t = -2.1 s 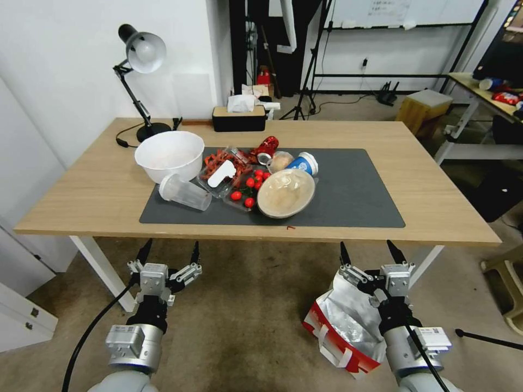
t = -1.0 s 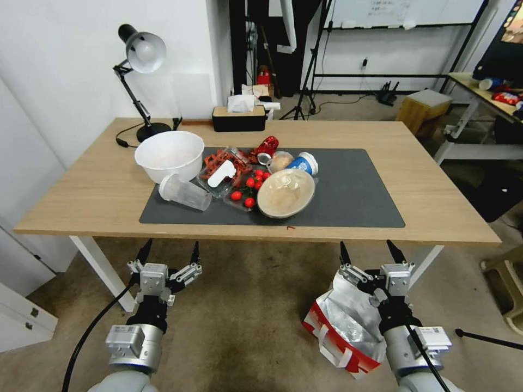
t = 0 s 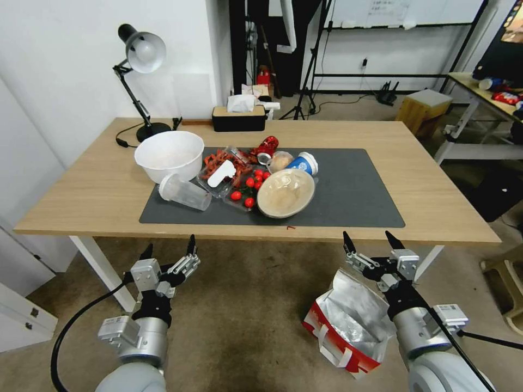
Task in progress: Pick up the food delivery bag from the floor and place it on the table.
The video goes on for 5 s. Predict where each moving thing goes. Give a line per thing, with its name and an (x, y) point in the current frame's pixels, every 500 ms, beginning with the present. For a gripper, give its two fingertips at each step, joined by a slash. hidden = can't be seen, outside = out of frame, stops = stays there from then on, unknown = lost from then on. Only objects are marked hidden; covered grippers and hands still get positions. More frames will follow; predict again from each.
red and white delivery bag: (348, 325) (348, 325) (349, 323) (350, 322) (352, 320) (353, 318) (354, 317) (355, 314) (357, 312) (360, 310) (363, 307)
robot's left gripper: (154, 244)/(193, 235) (156, 247)/(195, 238) (158, 247)/(197, 238) (159, 248)/(199, 240) (162, 249)/(201, 241) (162, 249)/(202, 241) (158, 246)/(200, 242) stops
robot's right gripper: (385, 232)/(345, 233) (391, 232)/(349, 232) (393, 233)/(350, 231) (397, 235)/(352, 233) (402, 240)/(357, 236) (401, 243)/(355, 239) stops

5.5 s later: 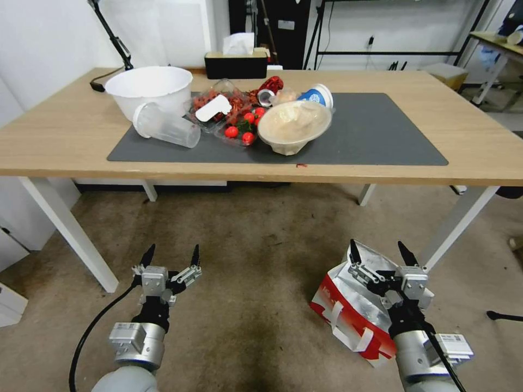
red and white delivery bag: (365, 305) (368, 303) (370, 301) (373, 298) (376, 296) (379, 292) (382, 290) (385, 288) stops
robot's right gripper: (398, 243)/(353, 241) (398, 243)/(353, 241) (398, 243)/(353, 241) (398, 243)/(353, 241) (398, 243)/(353, 241) (397, 244)/(352, 242) (399, 245)/(354, 244) (400, 245)/(354, 244) (399, 247)/(354, 246) (389, 226)/(348, 235) (407, 203)/(377, 220)

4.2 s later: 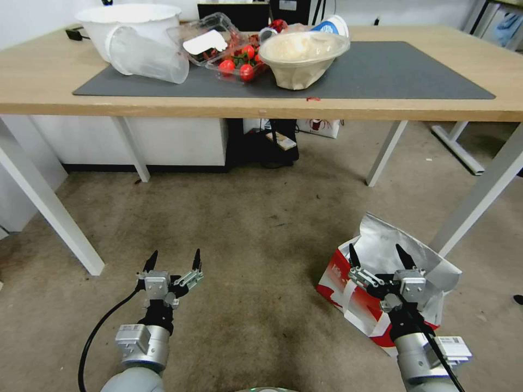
red and white delivery bag: (386, 287) (386, 287) (386, 287) (386, 288) (386, 288) (386, 288) (383, 293) (375, 303) (370, 313) (371, 321) (369, 327)
robot's right gripper: (396, 246)/(352, 245) (396, 208)/(360, 222) (412, 210)/(385, 226) (405, 232)/(382, 248) (394, 237)/(380, 247) (389, 242)/(386, 244) (380, 243)/(380, 243) (354, 240)/(354, 240) (344, 250)/(344, 251) (346, 257)/(346, 257) (345, 259)/(345, 259)

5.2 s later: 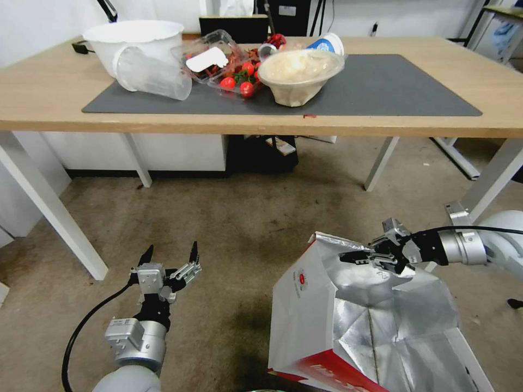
red and white delivery bag: (368, 329) (364, 330) (360, 332) (357, 332) stops
robot's right gripper: (342, 260)/(342, 260) (339, 260)/(339, 260) (334, 262)/(334, 262) (334, 261)/(334, 262) (333, 261)/(333, 261) (332, 263)/(332, 263) stops

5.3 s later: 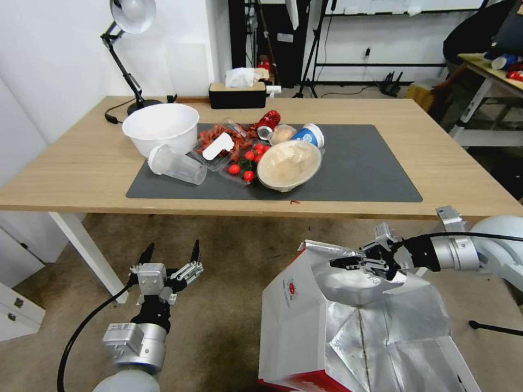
red and white delivery bag: (358, 336) (358, 336) (359, 337) (360, 338) (361, 338) (360, 338) (357, 334) (354, 329) (345, 310) (335, 288) (330, 241)
robot's right gripper: (333, 265)/(333, 265) (332, 265)/(332, 265) (333, 265)/(333, 265) (334, 265)/(334, 265) (334, 266)/(334, 266) (334, 266)/(334, 266) (334, 266)/(334, 266) (331, 262)/(331, 263) (327, 231)/(327, 232) (326, 206)/(326, 206) (330, 167)/(330, 168)

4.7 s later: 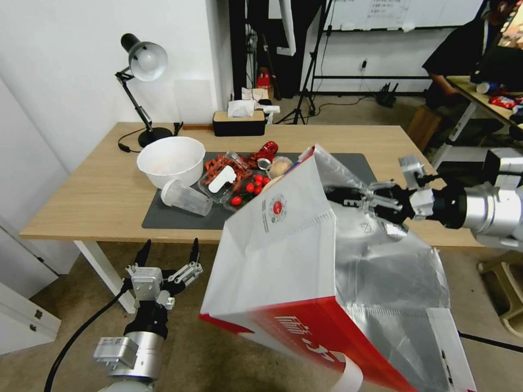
red and white delivery bag: (331, 279) (330, 215) (329, 152) (352, 108) (379, 104) (392, 113) (389, 142) (387, 157) (382, 158) (378, 158) (370, 164)
robot's right gripper: (327, 196)/(327, 196) (334, 149)/(334, 149) (366, 71)/(366, 71) (417, 41)/(417, 41) (443, 62)/(443, 62) (453, 90)/(453, 90) (446, 122)/(446, 122) (445, 136)/(444, 136) (429, 144)/(429, 144) (431, 143)/(427, 140) (436, 146)/(415, 131)

